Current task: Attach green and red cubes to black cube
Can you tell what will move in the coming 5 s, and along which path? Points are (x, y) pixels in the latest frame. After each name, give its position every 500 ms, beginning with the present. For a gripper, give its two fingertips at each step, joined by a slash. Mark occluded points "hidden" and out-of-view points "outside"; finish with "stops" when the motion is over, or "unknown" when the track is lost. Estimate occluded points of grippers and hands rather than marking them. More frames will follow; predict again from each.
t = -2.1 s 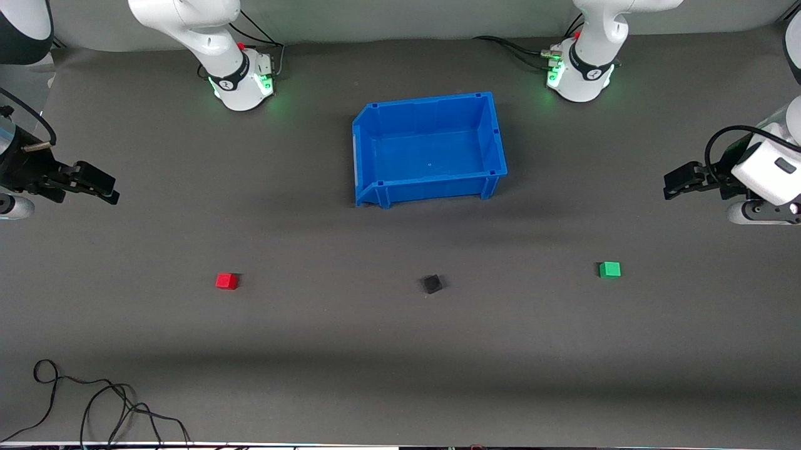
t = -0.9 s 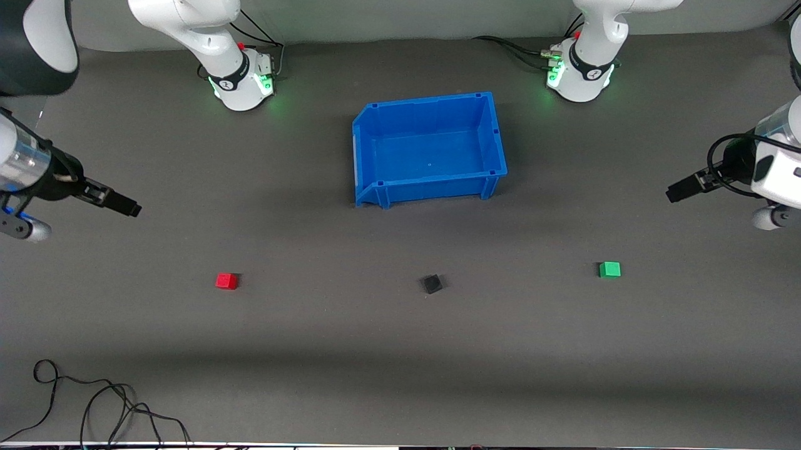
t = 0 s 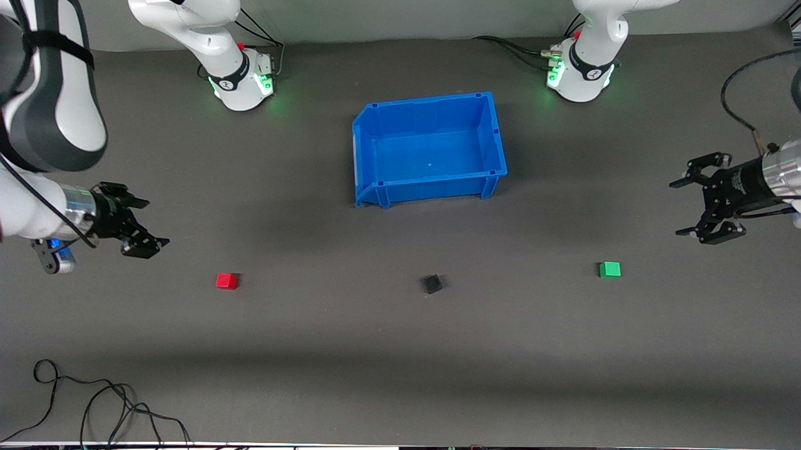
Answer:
red cube: (227, 281) (227, 281) (227, 281) (227, 281) (227, 281) (228, 281) (268, 284) (309, 287) (349, 290) (375, 289) (400, 287)
green cube: (609, 269) (609, 269) (609, 269) (609, 269) (609, 268) (607, 265) (606, 271) (605, 276) (605, 281) (555, 280) (505, 279)
robot's left gripper: (679, 231)/(673, 187) (655, 242)/(642, 205) (627, 248)/(618, 215) (616, 259)/(609, 227) (618, 275)/(610, 243) (611, 274)/(606, 256) (616, 283)/(609, 251) (611, 277)/(607, 259) (611, 289)/(607, 275) (557, 290)/(555, 276) (506, 287)/(502, 274)
robot's right gripper: (146, 206)/(165, 241) (173, 224)/(184, 259) (192, 230)/(198, 264) (205, 244)/(209, 275) (212, 259)/(215, 290) (220, 271)/(222, 298) (231, 281)/(233, 295) (273, 284)/(274, 298) (346, 284)/(347, 299) (397, 284)/(399, 298) (408, 289)/(410, 302)

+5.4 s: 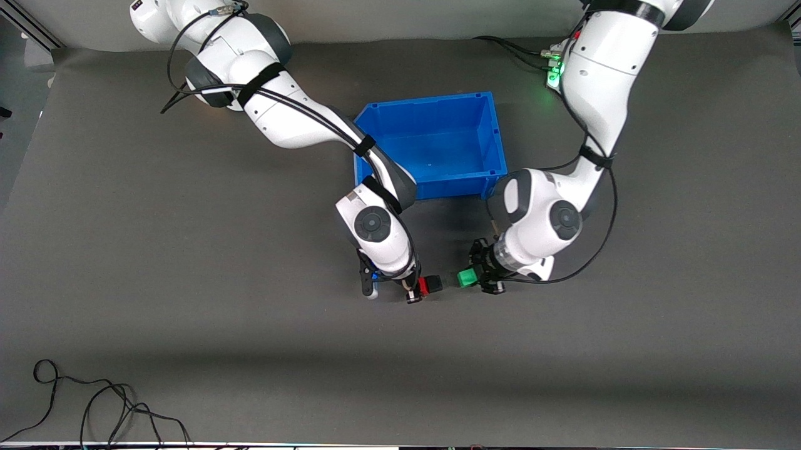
green cube: (467, 278) (456, 279) (447, 280) stops
robot's left gripper: (472, 284)/(467, 271) (455, 283)/(451, 271) (450, 286)/(447, 274) (465, 301)/(460, 268) (546, 301)/(556, 267) (626, 265)/(651, 237) (654, 231)/(694, 219) (676, 201)/(725, 201) (674, 193)/(726, 196) (683, 190)/(737, 192) (684, 188)/(739, 190)
robot's right gripper: (418, 282)/(420, 295) (419, 282)/(421, 295) (417, 276)/(421, 301) (418, 277)/(423, 309) (383, 275)/(393, 310) (321, 253)/(342, 286) (231, 224)/(264, 247) (119, 170)/(162, 180) (75, 139)/(125, 140) (86, 140)/(136, 139) (90, 163)/(138, 163)

